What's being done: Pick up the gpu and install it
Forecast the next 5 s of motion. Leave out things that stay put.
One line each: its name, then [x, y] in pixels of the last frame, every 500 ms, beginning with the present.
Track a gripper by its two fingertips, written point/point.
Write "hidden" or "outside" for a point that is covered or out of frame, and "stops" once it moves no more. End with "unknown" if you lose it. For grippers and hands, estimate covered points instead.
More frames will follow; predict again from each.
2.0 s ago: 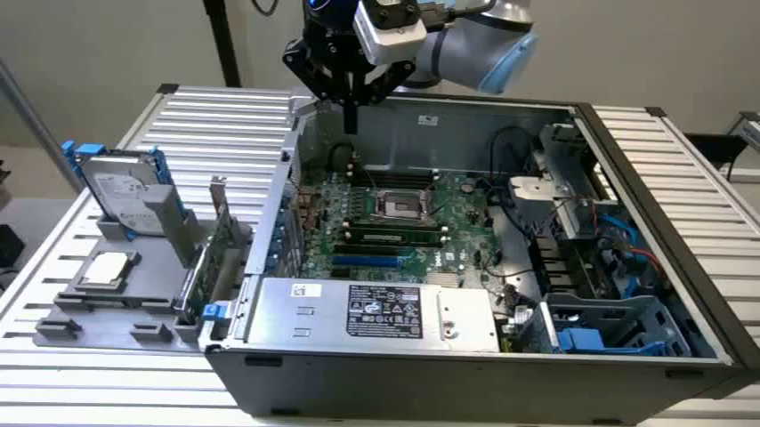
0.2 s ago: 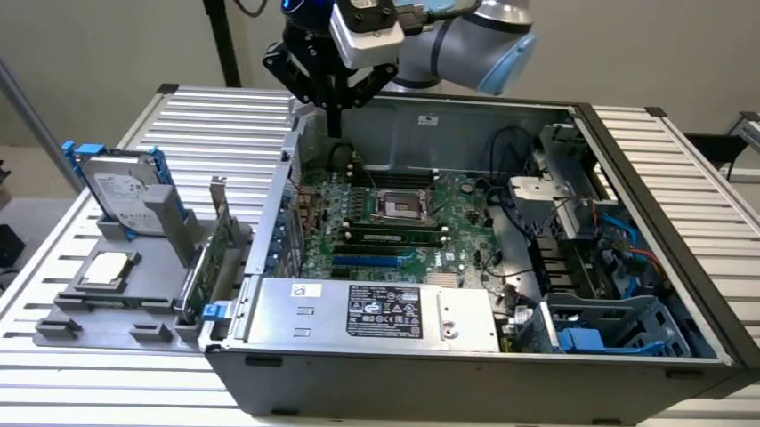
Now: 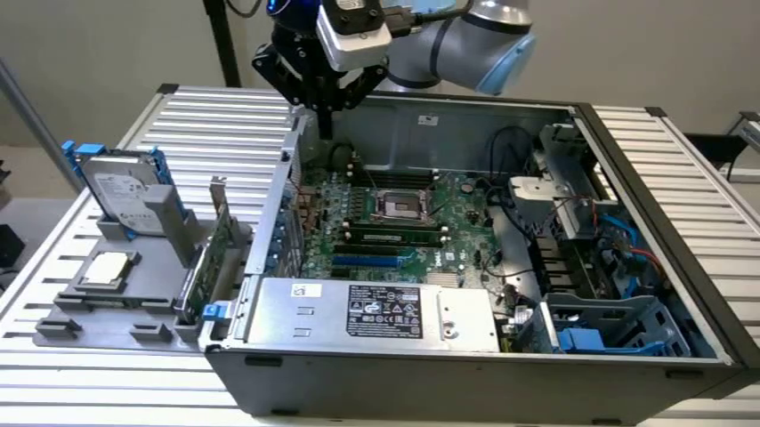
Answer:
gripper: [328, 135]/[327, 135] [307, 141]/[306, 141] [287, 147]/[287, 147] [268, 152]/[268, 152] [248, 156]/[247, 156] [225, 159]/[225, 159] [203, 162]/[203, 162] [182, 166]/[181, 166] [173, 166]/[172, 166] stops

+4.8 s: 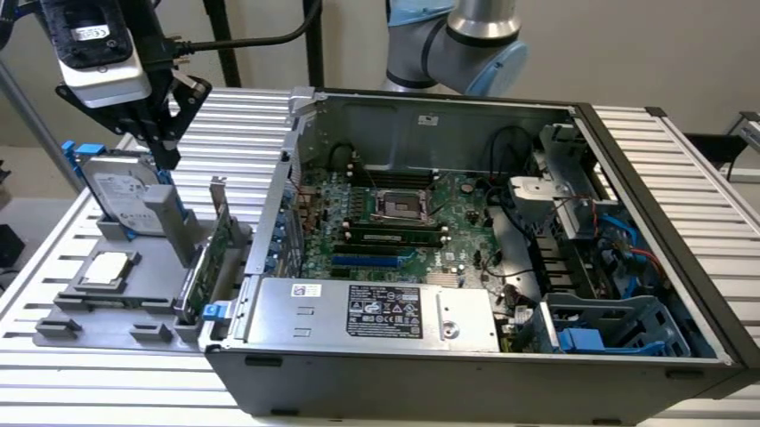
gripper: [173, 166]/[172, 166] [173, 166]/[171, 166] [184, 167]/[161, 165] [191, 168]/[154, 166] [192, 177]/[155, 175] [193, 186]/[157, 184] [194, 195]/[158, 193] [196, 204]/[160, 202] [198, 211]/[163, 209] [201, 218]/[166, 216] [204, 224]/[169, 222]

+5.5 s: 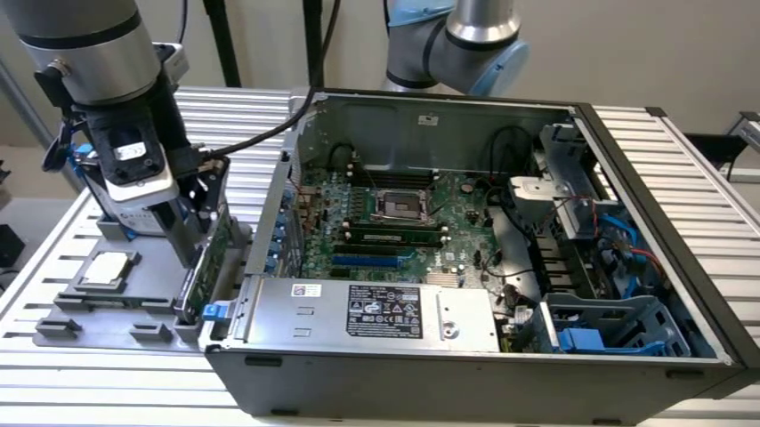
gripper: [207, 229]/[173, 228] [209, 235]/[176, 233] [211, 240]/[179, 239] [214, 245]/[181, 243] [215, 250]/[184, 248] [217, 255]/[186, 253] [219, 259]/[188, 257] stops

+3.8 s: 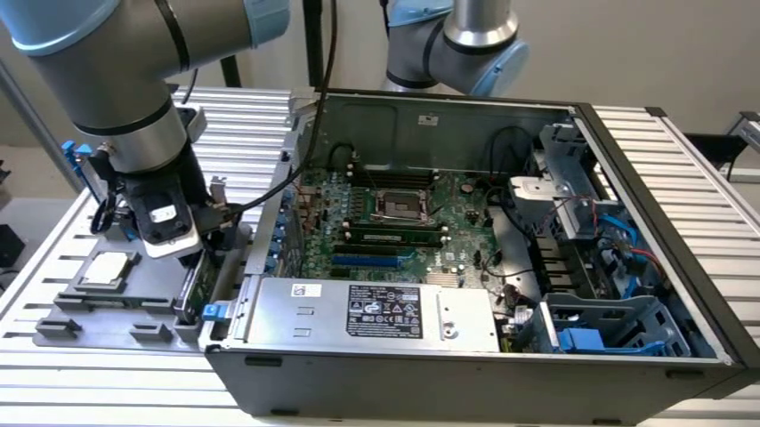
gripper: [221, 264]/[191, 262] [221, 262]/[191, 261] [220, 262]/[191, 261] [217, 263]/[194, 261] [214, 263]/[198, 262] [213, 263]/[199, 262] [212, 262]/[199, 262] [212, 262]/[199, 262] [212, 262]/[199, 262] [212, 261]/[198, 261] [209, 255]/[195, 255]

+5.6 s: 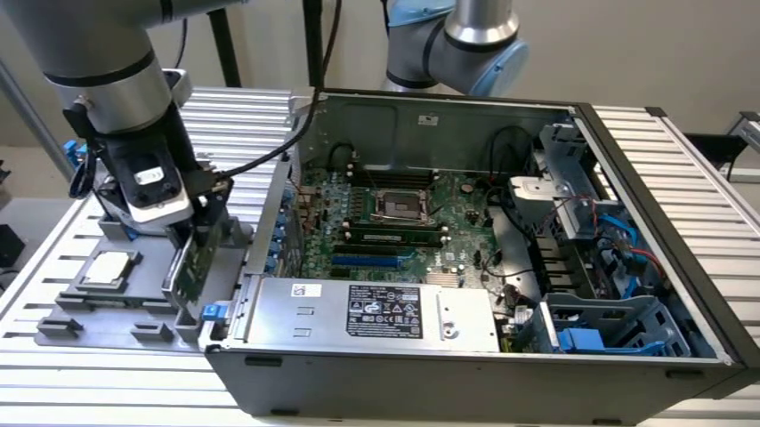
green graphics card: [195, 249] [189, 237] [186, 225] [189, 213] [192, 200] [195, 188] [206, 174] [224, 159] [244, 152] [268, 155] [294, 160]
gripper: [203, 243]/[189, 242] [198, 230]/[183, 230] [193, 217]/[177, 216] [188, 202]/[172, 202] [191, 186]/[174, 186] [201, 170]/[184, 170] [216, 151]/[198, 151] [235, 132]/[216, 132] [259, 124]/[239, 124] [284, 125]/[265, 125] [310, 130]/[291, 130]

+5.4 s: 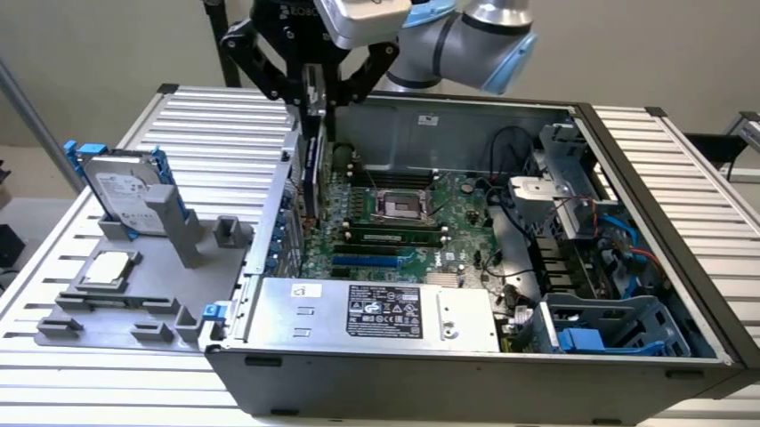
green graphics card: [315, 165] [342, 170] [369, 174] [393, 177] [417, 178] [432, 180] [435, 180] stops
gripper: [330, 135]/[312, 135] [355, 142]/[337, 141] [378, 147]/[361, 147] [400, 150]/[383, 150] [423, 151]/[406, 150] [440, 151]/[423, 151] stops

